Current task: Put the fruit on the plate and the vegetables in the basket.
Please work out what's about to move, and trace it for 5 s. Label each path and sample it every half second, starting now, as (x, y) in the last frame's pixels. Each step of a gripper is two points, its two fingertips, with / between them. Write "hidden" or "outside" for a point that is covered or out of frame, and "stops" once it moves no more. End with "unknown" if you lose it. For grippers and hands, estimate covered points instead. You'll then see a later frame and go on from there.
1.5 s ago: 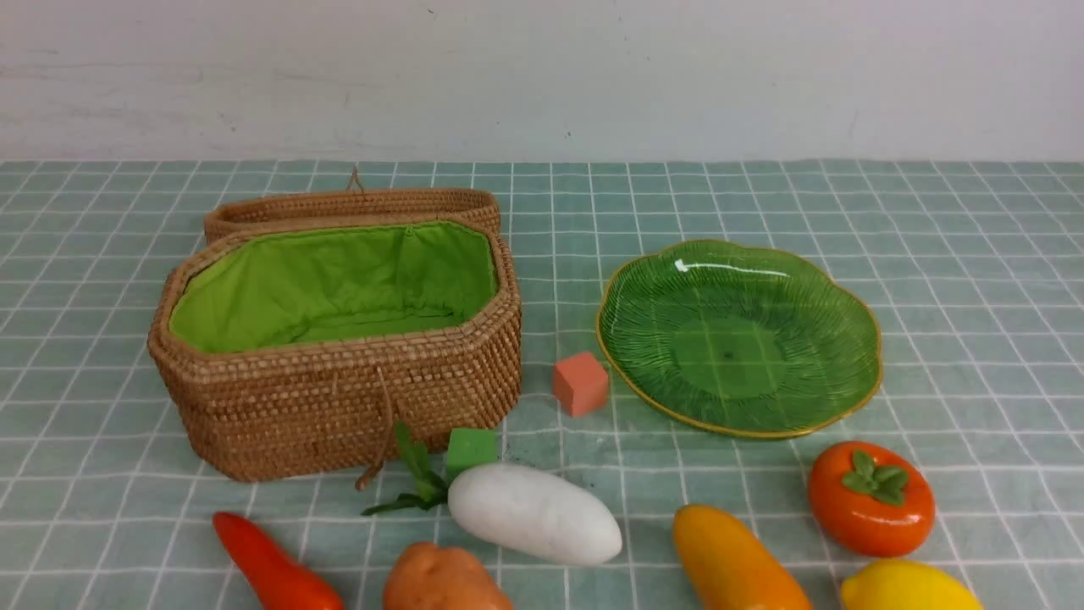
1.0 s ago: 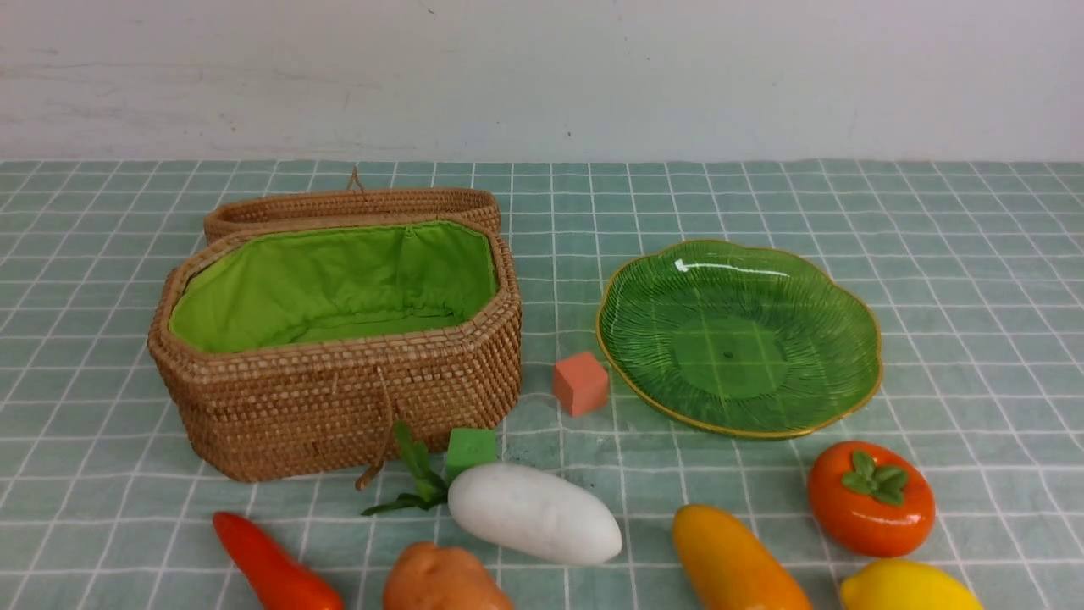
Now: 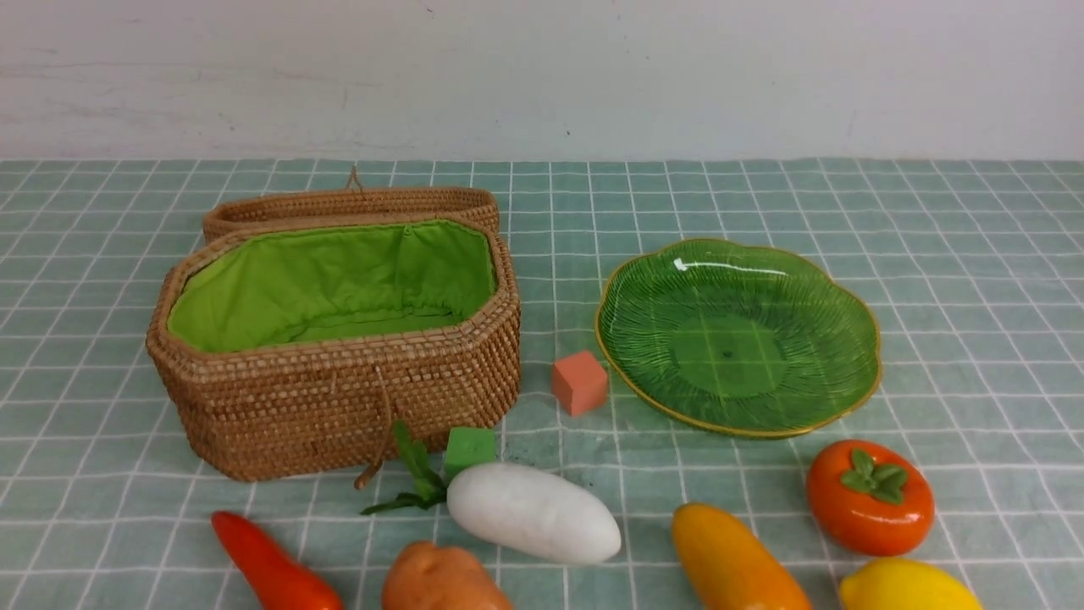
purple eggplant: hidden hidden hidden hidden hidden hidden hidden hidden (347, 281) (358, 342) (352, 342)
robot's left gripper: outside outside outside outside outside outside outside (132, 402)/(177, 346) (289, 229)/(316, 173) (264, 214)/(336, 156) (123, 514)/(195, 464)

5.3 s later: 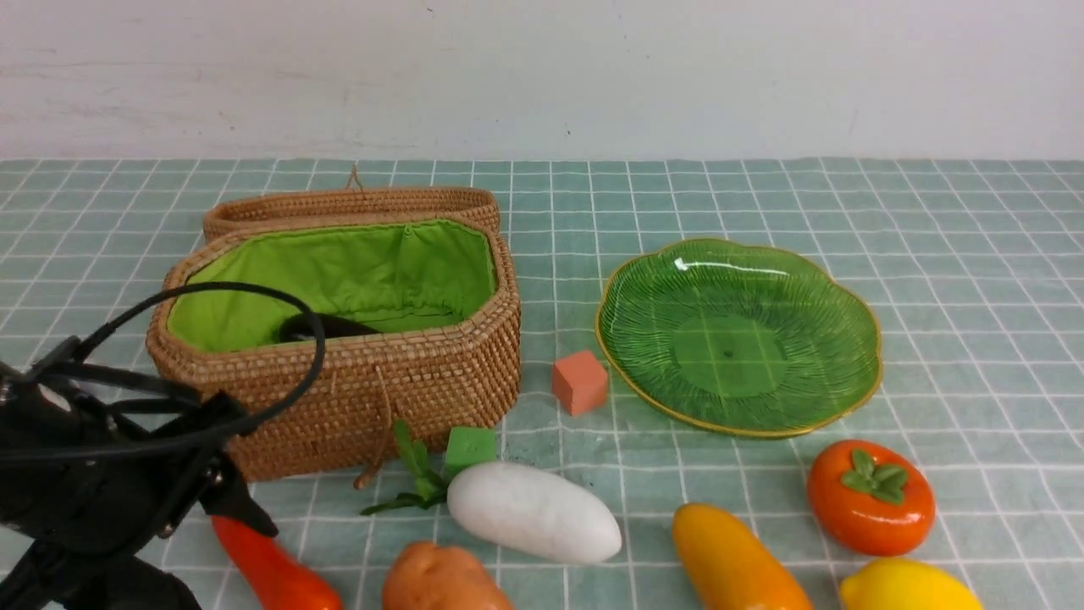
red-orange carrot: (281, 571) (281, 561) (279, 432) (311, 270) (354, 317) (362, 330) hidden hidden hidden (362, 330) (362, 330)
brown potato: (447, 593) (447, 593) (447, 593) (447, 593) (447, 593) (447, 593) (447, 593) (449, 593) (439, 594) (412, 595) (411, 587)
robot's left gripper: (189, 595)/(262, 528) outside/(321, 581) (276, 454)/(322, 414) (292, 241)/(323, 197) (285, 266)/(365, 213) (377, 524)/(470, 495) (390, 608)/(474, 570) outside/(484, 588) (403, 607)/(485, 593) (371, 606)/(456, 598) (369, 597)/(454, 589)

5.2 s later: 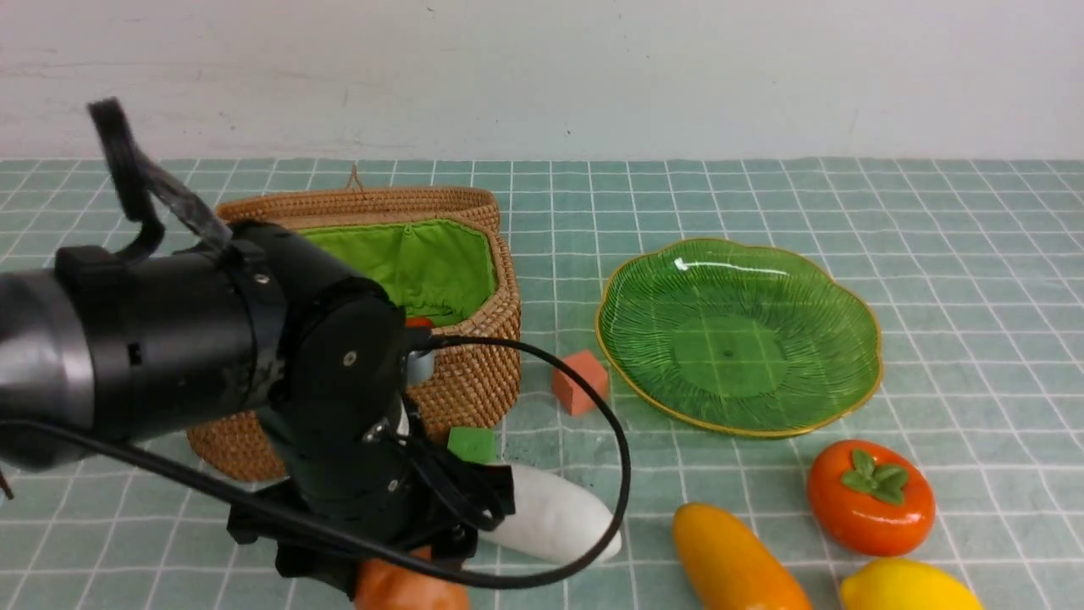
brown potato: (410, 581) (268, 281) (292, 300) (290, 329) (290, 329) hidden (290, 329) (290, 329) hidden (290, 329) (286, 328)
white radish with leaves: (530, 512) (530, 512) (530, 512) (530, 512) (530, 512) (530, 520) (530, 534) (530, 539) (530, 552) (514, 419) (453, 359)
robot's left gripper: (363, 573)/(449, 565) (214, 288)/(299, 247) (240, 261)/(311, 219) (242, 253)/(330, 256) (523, 409)/(524, 476) (525, 489)/(525, 548) (530, 492)/(532, 517) (517, 414)/(519, 421) (529, 500)/(554, 580) (528, 447)/(543, 505) (312, 173)/(342, 230)

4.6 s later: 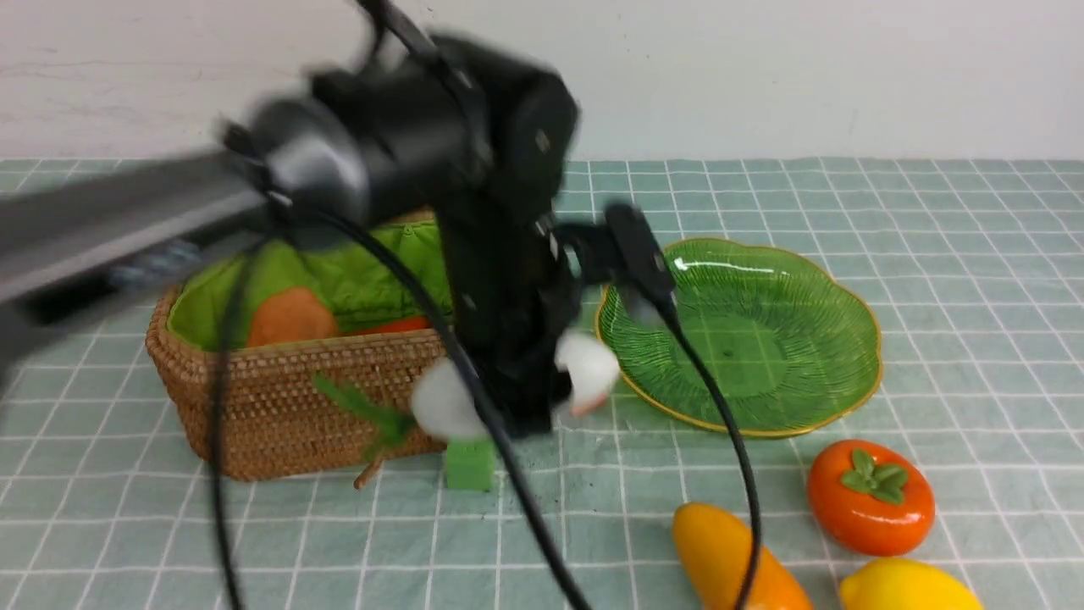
white radish with leaves: (510, 385) (439, 353) (384, 329) stops
robot's left gripper: (507, 365)/(523, 428) (317, 191)/(347, 244) (310, 274)/(349, 340) (209, 132)/(253, 155) (66, 462)/(66, 462) (115, 471)/(115, 471) (103, 433)/(103, 433) outside outside stops

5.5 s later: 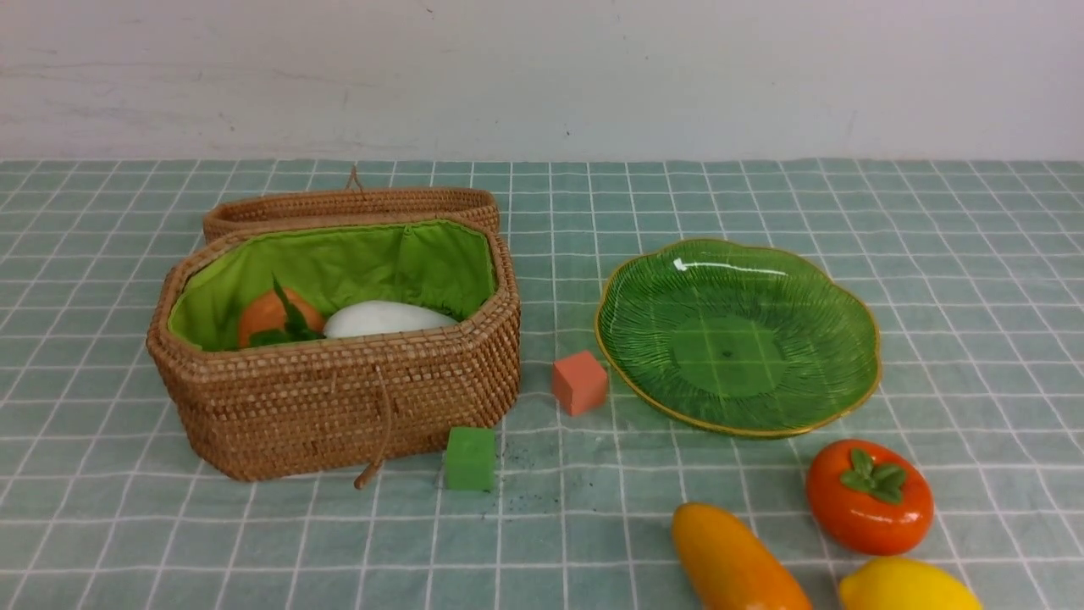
orange mango: (740, 569) (740, 569) (740, 569) (725, 527) (726, 321) (725, 350) (725, 366) stops
red-orange persimmon: (871, 498) (871, 498) (871, 498) (871, 498) (871, 498) (871, 498) (867, 496) (850, 487) (899, 447) (830, 302) (782, 295)
robot's right gripper: outside (1023, 370)/(1068, 375) (704, 582)/(778, 519) outside/(740, 564) (680, 300)/(747, 279) (689, 358)/(759, 329) (868, 373)/(945, 357) (854, 472)/(911, 500) (890, 426)/(932, 447) (814, 246)/(853, 261) (816, 230)/(872, 262)

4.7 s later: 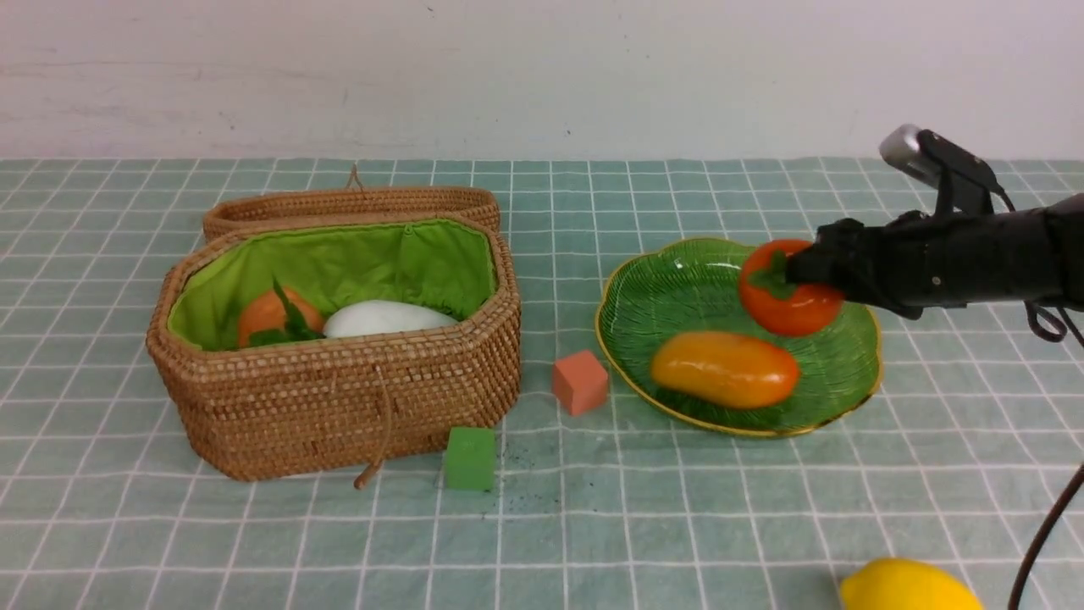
orange mango: (725, 369) (732, 366) (722, 369) (726, 368) (728, 368) (724, 368) (703, 369) (713, 369) stops
yellow lemon: (911, 598) (911, 598) (911, 598) (900, 595) (831, 340) (816, 321) (791, 358) (796, 366) stops
robot's right gripper: (791, 268)/(833, 284) (851, 241)/(905, 251) outside/(978, 553) outside/(941, 603) (809, 380)/(873, 337) (787, 366)/(852, 345) (778, 354)/(851, 337) (949, 432)/(999, 416) outside outside outside

